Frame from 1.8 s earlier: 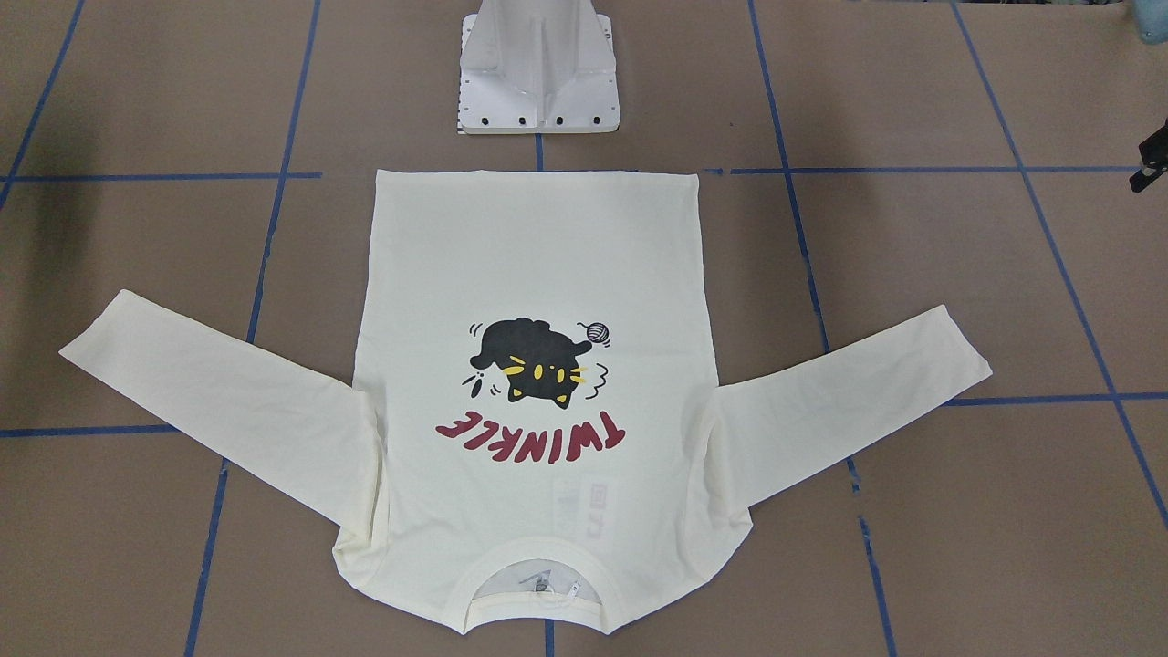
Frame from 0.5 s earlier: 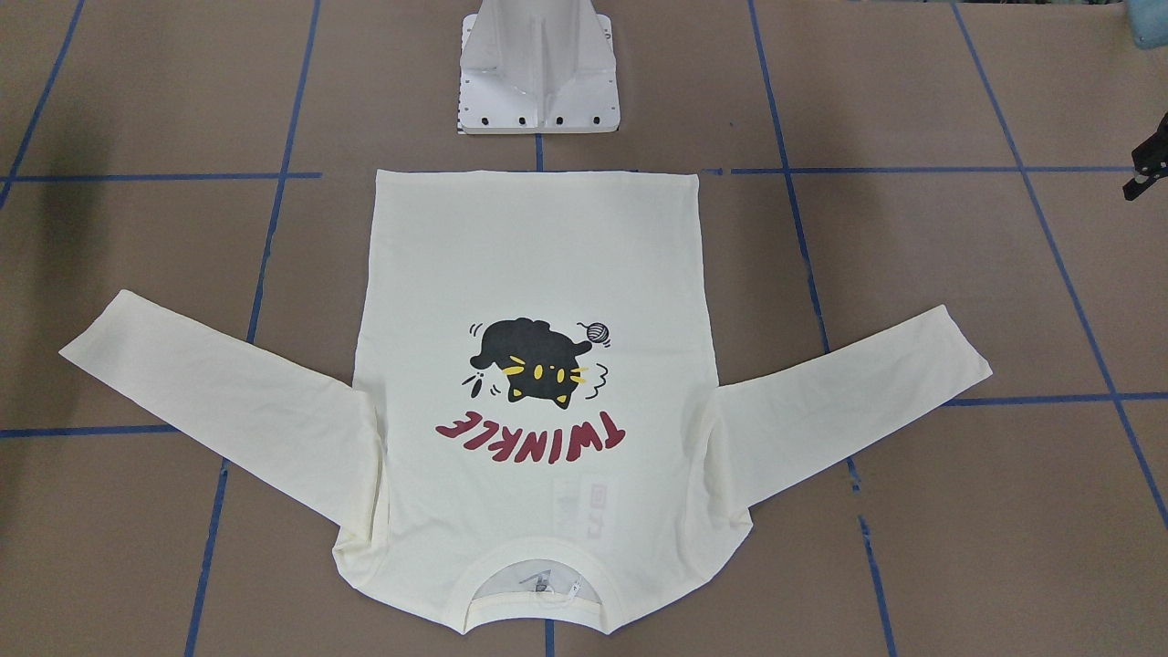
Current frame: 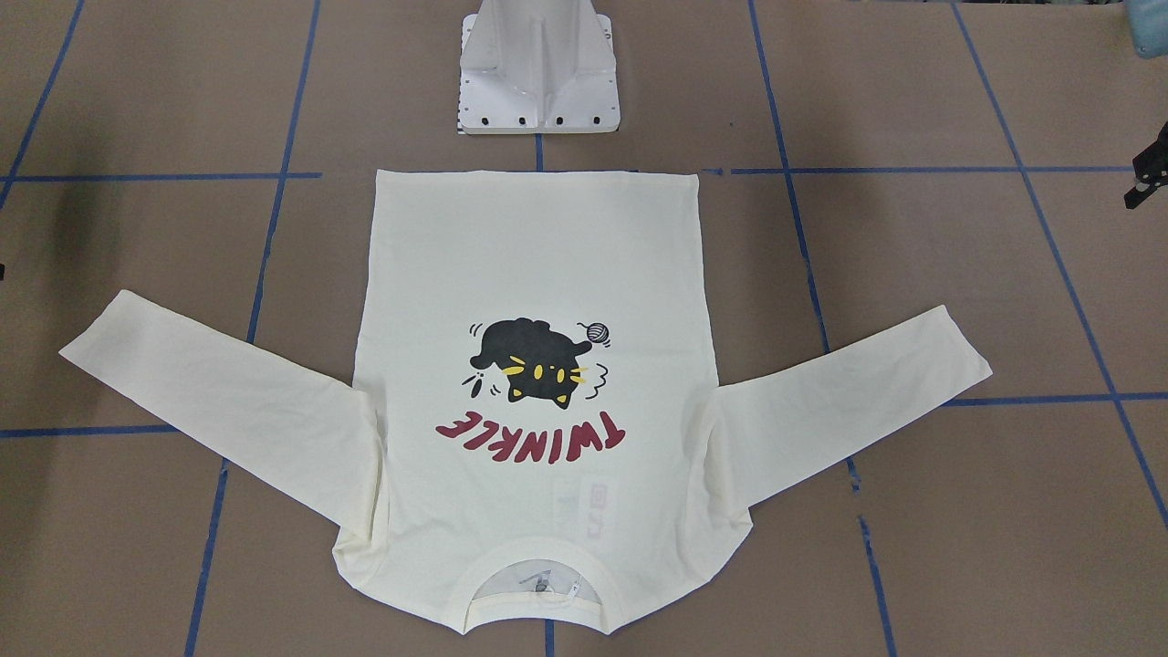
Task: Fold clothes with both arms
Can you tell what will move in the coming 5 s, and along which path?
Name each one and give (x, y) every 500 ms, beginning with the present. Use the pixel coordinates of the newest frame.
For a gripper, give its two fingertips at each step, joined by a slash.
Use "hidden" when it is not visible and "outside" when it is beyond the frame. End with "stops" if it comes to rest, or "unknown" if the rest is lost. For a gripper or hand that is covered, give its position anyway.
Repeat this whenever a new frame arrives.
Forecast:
cream long-sleeved cat shirt: (533, 398) (533, 398) (533, 398) (533, 398) (533, 398) (543, 398) (560, 399) (577, 399) stops
robot's left gripper: outside/(1130, 209) outside/(1131, 212) outside/(1131, 213) outside/(1131, 213) outside/(1131, 213) outside/(1131, 212) outside/(1130, 212) outside/(1130, 211) outside/(1130, 211) outside/(1123, 210) (1108, 245)/(1044, 231)
robot's right gripper: (47, 296)/outside (78, 342)/(19, 348) (86, 346)/(36, 350) (91, 353)/(47, 357) (74, 356)/(70, 356) (101, 343)/(100, 344) (242, 327)/(242, 327) (527, 328)/(526, 327) (695, 346)/(694, 346) (723, 348)/(712, 348) (714, 348)/(654, 343)

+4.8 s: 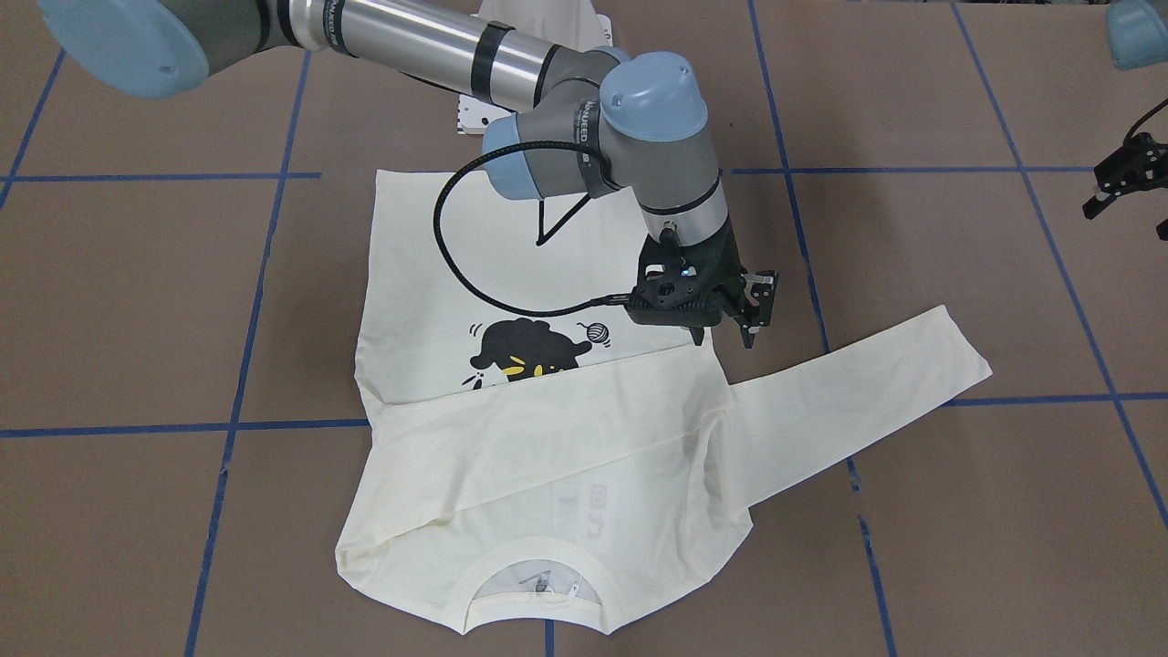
cream long-sleeved cat shirt: (584, 400) (584, 400) (584, 400) (584, 400) (584, 400) (580, 400) (567, 400) (554, 400) (544, 400) stops
robot's left gripper: (1158, 235)/(1089, 215) (1065, 280)/(1004, 272) (1045, 351)/(989, 346) (1025, 369)/(975, 364) (1003, 371)/(963, 366) (982, 370)/(974, 369) (949, 338)/(949, 338) (785, 308)/(785, 308) (545, 336)/(544, 336) (424, 371)/(424, 371) (384, 372)/(384, 372)
robot's right gripper: (743, 344)/(702, 342) (582, 375)/(516, 365) (330, 375)/(268, 371) (219, 359)/(158, 359) (206, 352)/(146, 352) (203, 344)/(142, 345) (198, 343)/(139, 344) (189, 344)/(129, 344) (181, 345)/(121, 345) (172, 341)/(113, 341) (162, 331)/(103, 332)

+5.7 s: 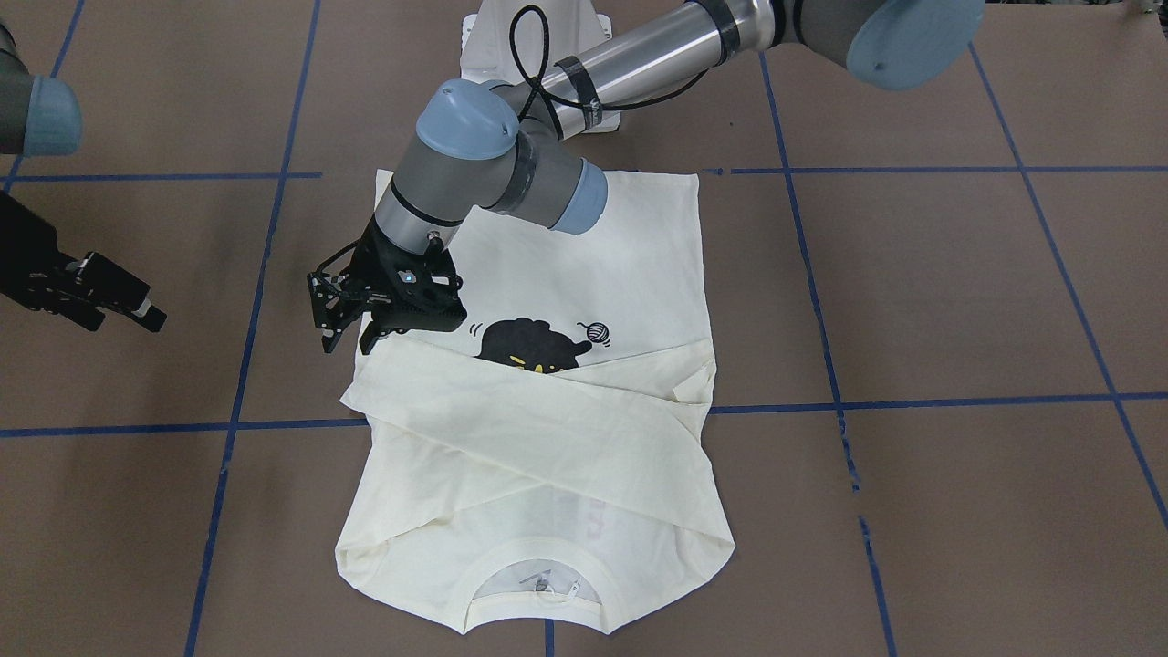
robot's left gripper: (359, 349)/(336, 347) (379, 340)/(322, 334) (508, 283)/(454, 272) (627, 228)/(578, 213) (641, 225)/(591, 211) (642, 229)/(591, 215) (642, 230)/(592, 216) (642, 231)/(592, 217) (652, 232)/(603, 221) (695, 219)/(657, 220) (706, 190)/(675, 196)
robot's right gripper: (161, 326)/(103, 326) (187, 311)/(131, 309) (306, 256)/(255, 249) (392, 199)/(348, 190) (398, 179)/(361, 163) (393, 178)/(359, 161) (396, 182)/(364, 166) (387, 182)/(376, 177) (382, 179)/(382, 178) (386, 168)/(385, 167) (386, 165)/(385, 165)

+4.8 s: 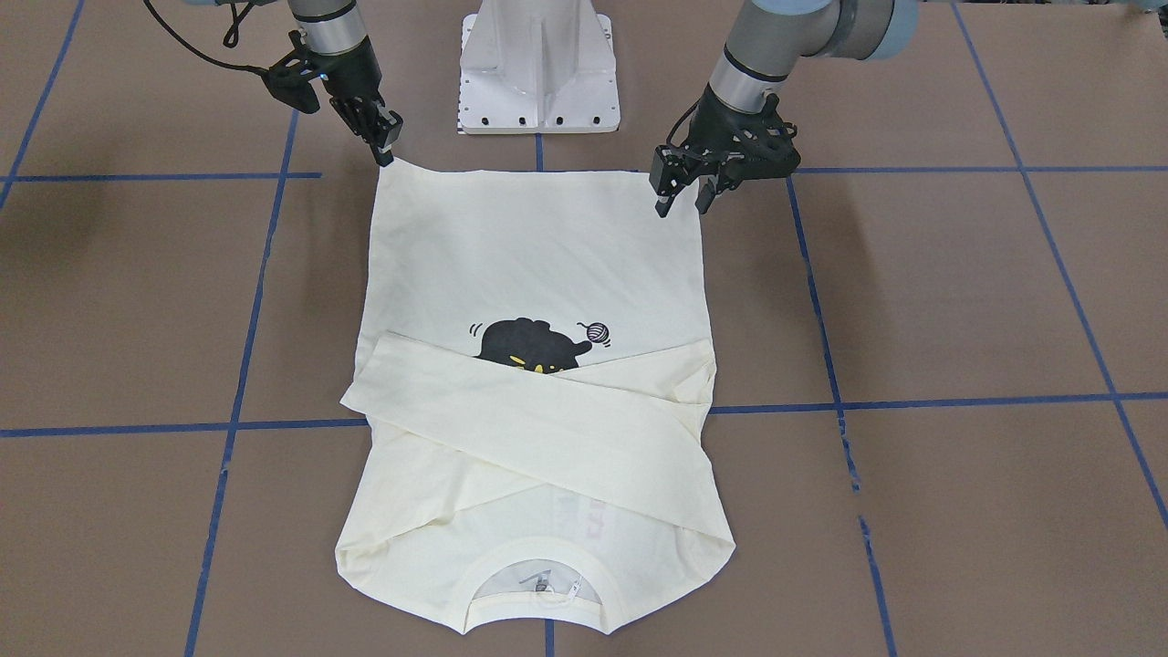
cream long-sleeved cat shirt: (535, 398) (535, 398) (535, 398) (535, 398) (535, 398) (535, 398) (534, 398) (534, 397) (533, 394) (529, 365) (527, 358)
robot's left gripper: (703, 199)/(669, 204) (712, 184)/(682, 192) (710, 171)/(681, 180) (701, 164)/(674, 172) (699, 166)/(674, 173) (703, 173)/(678, 180) (705, 181)/(682, 187) (692, 181)/(679, 184) (667, 161)/(666, 161) (656, 120)/(654, 120) (648, 113)/(646, 113)
robot's right gripper: (387, 164)/(386, 164) (386, 165)/(386, 165) (386, 164)/(385, 164) (385, 165)/(385, 164) (384, 166)/(383, 166) (383, 168)/(382, 168) (382, 169)/(381, 169) (381, 170)/(380, 169) (377, 168)/(376, 167) (362, 135)/(361, 135) (354, 136)/(353, 136)

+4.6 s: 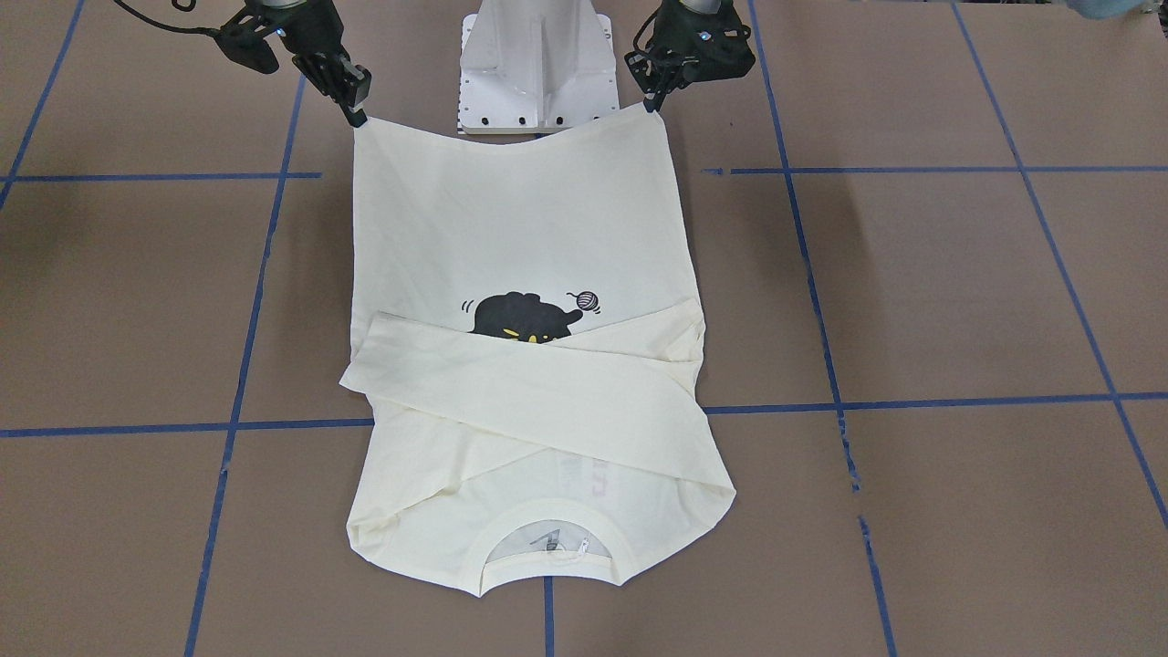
cream long-sleeved cat shirt: (527, 356) (527, 359) (530, 382) (535, 419) (536, 432) (535, 437) stops
robot's left gripper: (652, 111)/(650, 111) (654, 131)/(653, 131) (697, 244)/(695, 244) (708, 336)/(706, 336) (712, 416)/(710, 417) (727, 438)/(725, 439) (731, 448)/(729, 449) (735, 460)/(721, 464) (756, 430)/(729, 436) (758, 421)/(727, 427) (757, 421)/(726, 426)
robot's right gripper: (360, 126)/(359, 126) (357, 156)/(356, 156) (365, 284)/(363, 284) (342, 415)/(341, 414) (337, 499)/(336, 498) (328, 515)/(327, 514) (327, 515)/(326, 515) (341, 518)/(332, 513) (370, 480)/(340, 464) (363, 387)/(328, 363) (355, 362)/(325, 336)

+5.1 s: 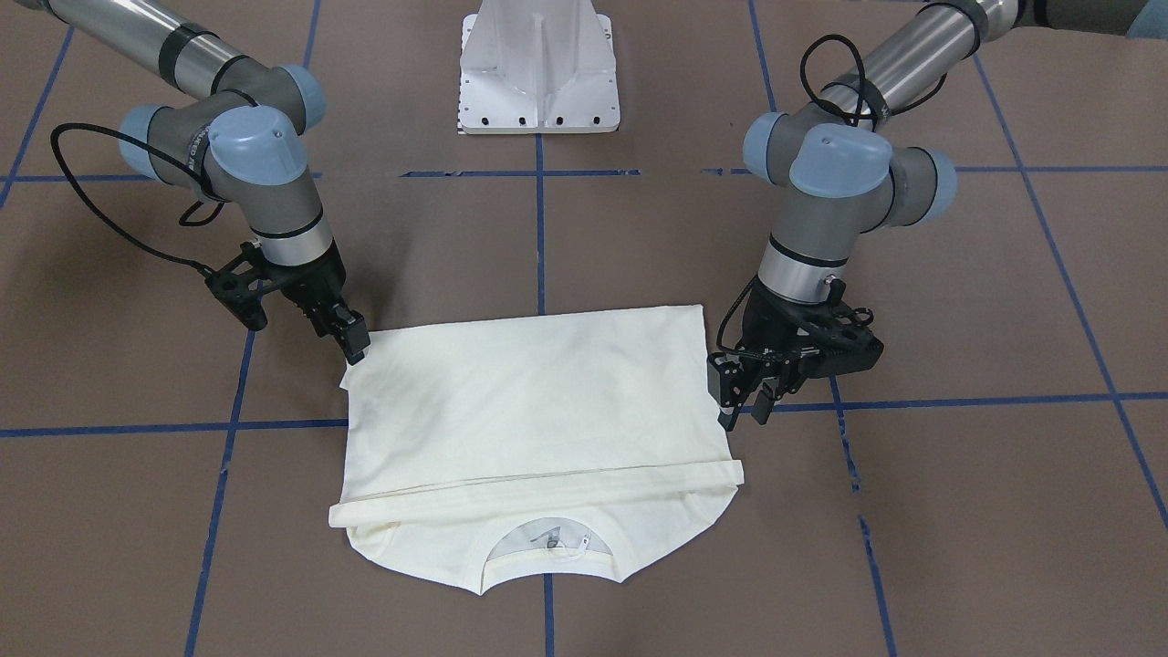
cream long-sleeved cat shirt: (535, 442) (535, 442) (508, 412) (465, 364) (423, 317) (401, 286) (391, 264) (385, 252) (385, 252) (385, 252) (418, 270)
robot's left gripper: (757, 421)/(726, 426) (759, 420)/(728, 426) (758, 419)/(728, 425) (757, 418)/(726, 424) (719, 389)/(689, 392) (640, 309)/(610, 309) (593, 249)/(565, 253) (602, 233)/(572, 243) (593, 221)/(564, 231) (586, 232)/(559, 240) (581, 246)/(568, 249)
robot's right gripper: (357, 361)/(327, 335) (365, 358)/(341, 337) (363, 349)/(360, 347) (350, 323)/(349, 323) (326, 195)/(325, 194) (327, 96)/(326, 95) (345, 94)/(310, 82) (343, 173)/(295, 156) (333, 213)/(284, 196) (328, 220)/(279, 202) (327, 222)/(278, 204)

